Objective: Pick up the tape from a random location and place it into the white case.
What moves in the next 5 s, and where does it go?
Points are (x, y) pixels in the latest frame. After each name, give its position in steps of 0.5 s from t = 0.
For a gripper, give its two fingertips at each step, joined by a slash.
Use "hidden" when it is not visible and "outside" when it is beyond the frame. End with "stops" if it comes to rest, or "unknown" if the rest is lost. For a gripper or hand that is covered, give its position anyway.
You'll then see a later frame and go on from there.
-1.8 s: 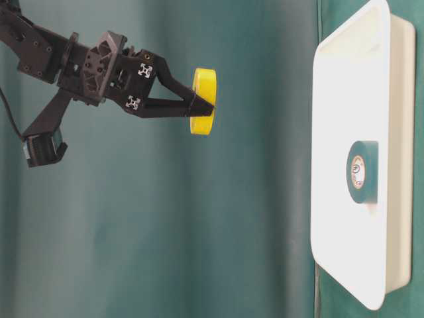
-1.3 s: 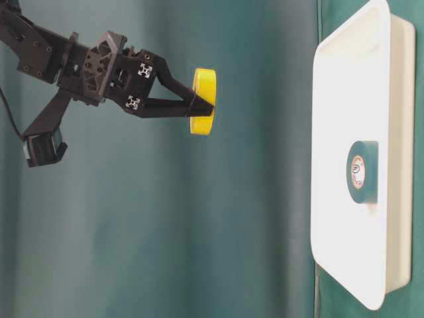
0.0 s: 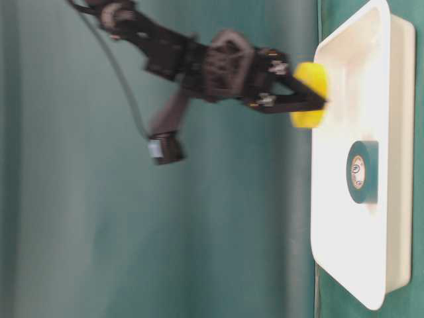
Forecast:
yellow tape roll: (309, 95) (355, 96) (362, 93) stops
robot's right gripper: (324, 115)/(315, 107) (367, 119)/(356, 110) (375, 123)/(350, 102) (344, 119)/(320, 97) (238, 107)/(225, 86) (202, 100)/(191, 79) (197, 120)/(187, 102) (191, 129)/(183, 114) (129, 54)/(138, 59) outside outside

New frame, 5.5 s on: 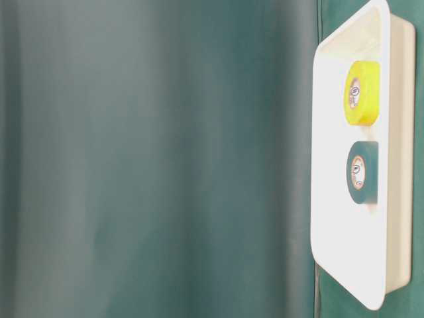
robot's left gripper: outside outside outside (209, 283)/outside (225, 179)/(240, 223) (278, 211)/(305, 259) (303, 223)/(343, 277) (302, 223)/(343, 277) (304, 215)/(344, 265) (400, 211)/outside outside

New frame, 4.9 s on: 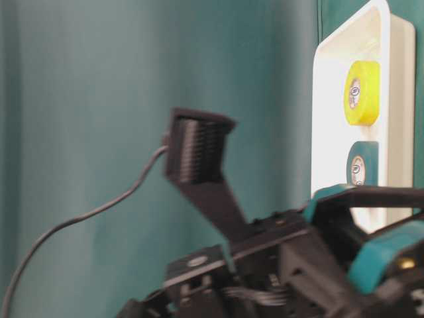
red tape roll: hidden hidden hidden hidden hidden hidden (148, 285) (96, 298) (96, 298) (102, 285) (169, 245)
robot's left gripper: outside outside outside outside outside (336, 238)/(348, 250) (151, 272)/(147, 288) (112, 287)/(104, 303) (112, 287)/(104, 303) (118, 274)/(111, 288) (170, 234)/(169, 238)

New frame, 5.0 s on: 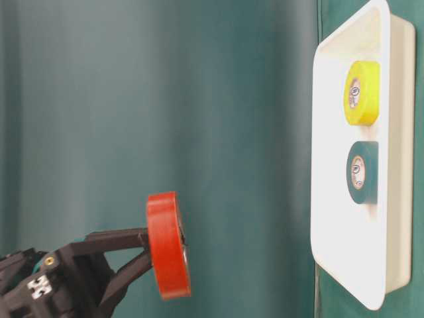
red tape roll: (168, 245) (176, 239) (179, 240) (180, 240) (185, 242) (269, 238) (300, 237) (330, 236) (355, 235) (357, 234) (358, 233)
robot's left gripper: (170, 235)/(169, 238) (172, 235)/(172, 235) (175, 240)/(175, 239) (174, 238)/(175, 237) (179, 240)/(180, 239) (260, 237)/(264, 236) (320, 240)/(326, 237) (335, 240)/(341, 238) (326, 242)/(351, 233) (326, 243)/(352, 233) (286, 244)/(306, 234)

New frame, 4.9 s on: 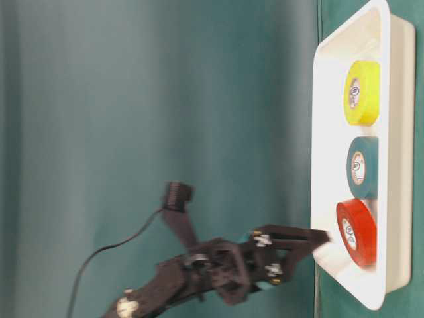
robot's left gripper: (300, 246)/(323, 236) (244, 243)/(260, 237) (213, 245)/(225, 240) (227, 251)/(244, 264) (229, 259)/(255, 316) (207, 266)/outside (146, 302)/outside outside outside outside outside

